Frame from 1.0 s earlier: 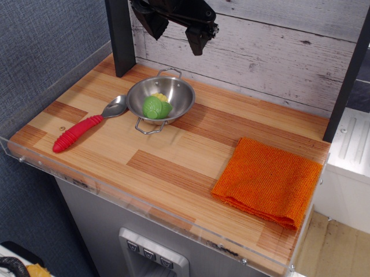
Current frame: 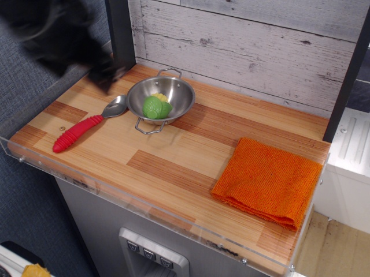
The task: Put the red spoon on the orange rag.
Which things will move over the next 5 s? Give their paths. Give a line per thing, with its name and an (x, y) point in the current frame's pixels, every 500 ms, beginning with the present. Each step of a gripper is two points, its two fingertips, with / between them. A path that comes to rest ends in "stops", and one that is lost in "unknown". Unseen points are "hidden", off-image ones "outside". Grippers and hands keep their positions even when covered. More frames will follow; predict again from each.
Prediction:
red-handled spoon: (90, 123) (90, 123) (90, 123) (90, 123) (90, 123) (82, 119) (86, 121) (90, 129) (90, 129) (79, 83) (122, 54)
black robot gripper: (60, 76)/(106, 93) (22, 87)/(67, 100) (35, 97)/(75, 107) (43, 107)/(83, 115) (52, 116)/(91, 123) (60, 120)/(96, 126) (72, 122)/(102, 129) (77, 130)/(98, 136) (80, 130)/(99, 133) (69, 83)/(89, 86) (113, 51)/(131, 54)

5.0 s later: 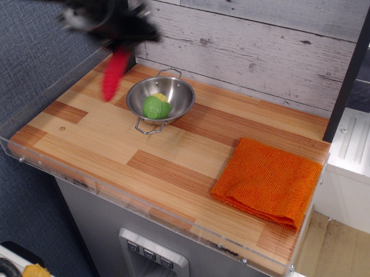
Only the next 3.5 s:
red-handled spoon: (122, 54) (197, 67) (237, 116) (230, 138) (227, 153) (227, 163) (228, 169) (228, 169)
black robot gripper: (113, 51)/(131, 54) (187, 65)/(209, 71) (225, 115)/(249, 125) (219, 137)/(241, 147) (217, 151)/(237, 161) (216, 160)/(238, 171) (207, 159)/(242, 174) (200, 159)/(241, 178)

